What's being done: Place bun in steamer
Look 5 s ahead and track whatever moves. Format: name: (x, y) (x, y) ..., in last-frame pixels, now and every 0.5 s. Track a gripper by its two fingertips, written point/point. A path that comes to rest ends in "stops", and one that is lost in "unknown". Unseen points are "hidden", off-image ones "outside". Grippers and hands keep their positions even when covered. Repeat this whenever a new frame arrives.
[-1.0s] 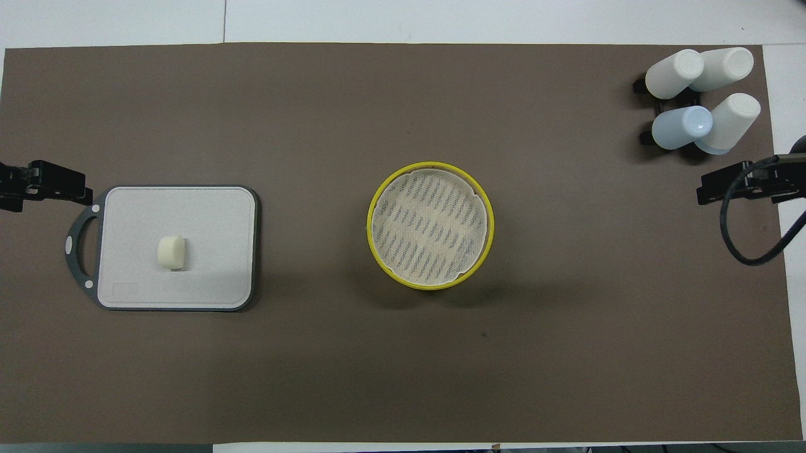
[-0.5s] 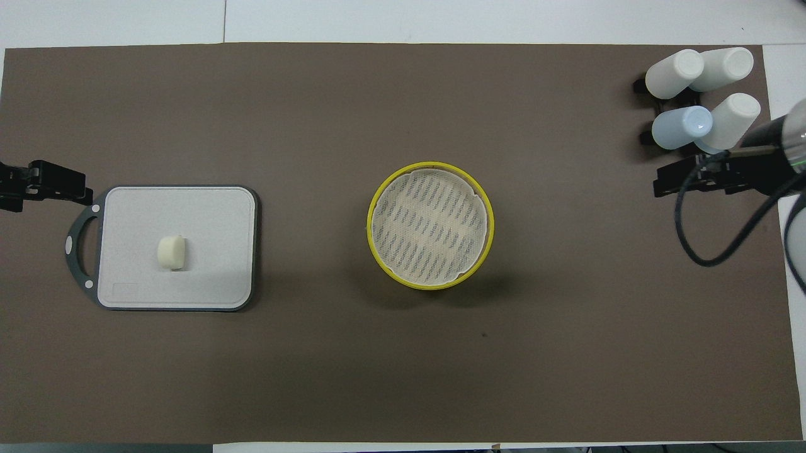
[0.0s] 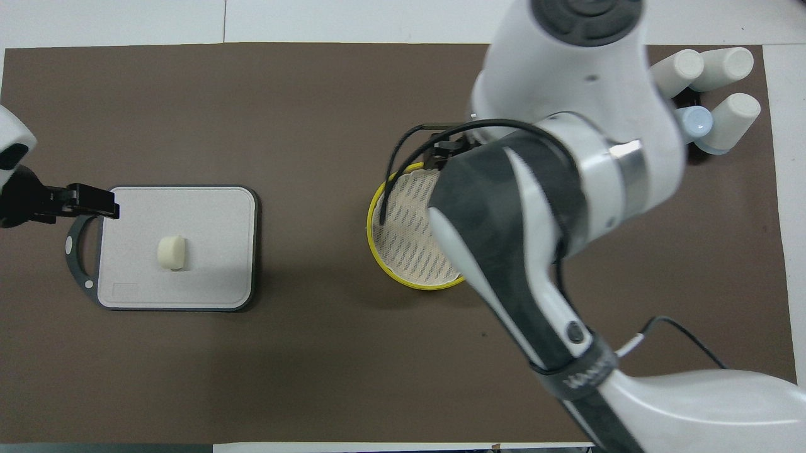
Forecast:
small white bun: (171, 253) (171, 253) (171, 253) (172, 252) (179, 239) (198, 204) hidden hidden hidden hidden (414, 228)
yellow-rimmed woven steamer lid: (431, 225) (431, 225) (431, 225) (432, 225) (450, 219) (531, 197) (666, 174) (695, 170) (689, 168) (633, 164) hidden
robot's left gripper: (116, 212)/(56, 218) (184, 254)/(138, 257) (193, 251)/(148, 253) (182, 251)/(165, 252) (169, 240)/(157, 240) (226, 190)/(213, 193) (388, 210)/(377, 215) (414, 222)/(402, 225) (428, 221)/(396, 230) (386, 203)/(338, 219) (168, 188)/(107, 201)
robot's right gripper: (493, 175)/(432, 174) (382, 216)/(331, 219) (390, 239)/(341, 243) (383, 246)/(363, 248) (378, 237)/(373, 237) (463, 213)/(458, 214) (611, 197)/(606, 199) (638, 197)/(634, 199) (630, 196)/(625, 198) (498, 191)/(493, 192) (425, 204)/(420, 205)

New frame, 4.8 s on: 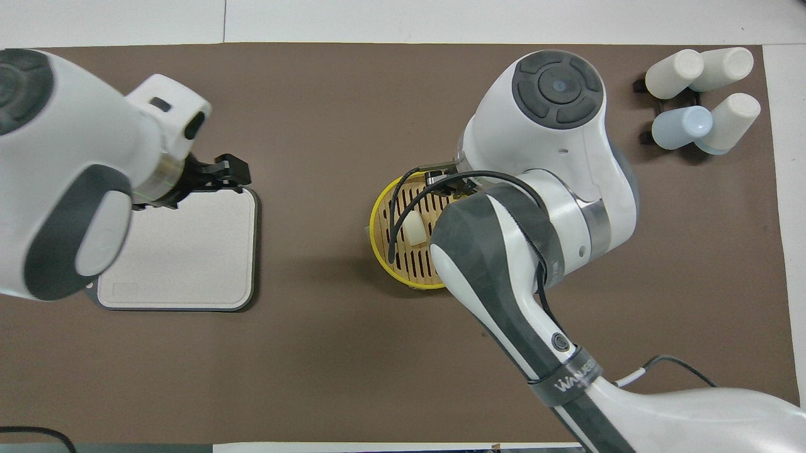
robot's left gripper: (231, 184)/(172, 199) (113, 194)/(50, 205) (101, 201)/(34, 210) (91, 215)/(22, 220) (96, 217)/(29, 223) (95, 213)/(28, 217) stops
robot's right gripper: (460, 192)/(455, 193) (365, 237)/(360, 238) (372, 232)/(368, 233) (379, 234)/(374, 235) (372, 230)/(368, 231) (376, 236)/(371, 237) (376, 237)/(368, 238) (430, 209)/(381, 212) (665, 168)/(597, 164) (728, 213)/(661, 213) (734, 202)/(668, 203)

